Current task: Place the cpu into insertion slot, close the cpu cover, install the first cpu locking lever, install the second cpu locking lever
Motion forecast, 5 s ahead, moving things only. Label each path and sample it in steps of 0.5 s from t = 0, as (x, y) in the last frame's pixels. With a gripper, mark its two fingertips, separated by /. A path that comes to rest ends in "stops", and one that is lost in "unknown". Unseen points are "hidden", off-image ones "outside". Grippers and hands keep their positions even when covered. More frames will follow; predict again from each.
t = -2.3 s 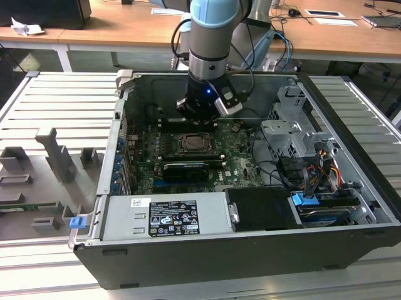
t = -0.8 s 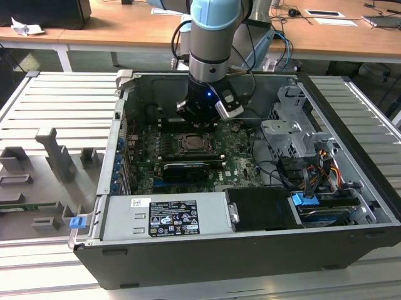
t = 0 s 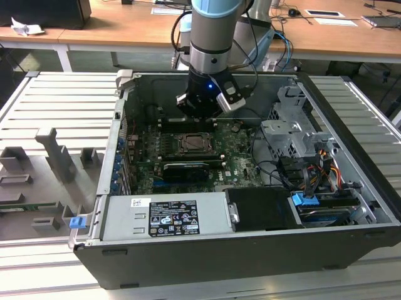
gripper: (201, 129)/(201, 129) (201, 132)/(201, 132) (202, 136)/(202, 136) (202, 137)/(202, 137) (203, 141)/(203, 141) (204, 144)/(203, 144) (204, 148)/(204, 148) (200, 147)/(200, 147) (193, 149)/(193, 149) (187, 151)/(187, 151) (186, 155)/(186, 155)

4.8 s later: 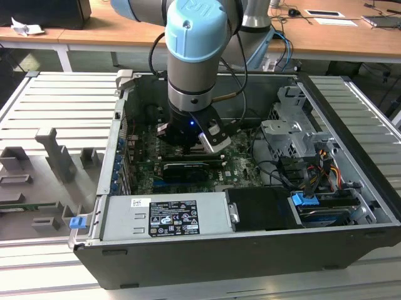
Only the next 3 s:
gripper: (186, 153)/(186, 153) (185, 155)/(184, 155) (180, 155)/(179, 155) (178, 156)/(178, 156) (177, 155)/(177, 155) (177, 152)/(177, 152) (177, 150)/(177, 150)

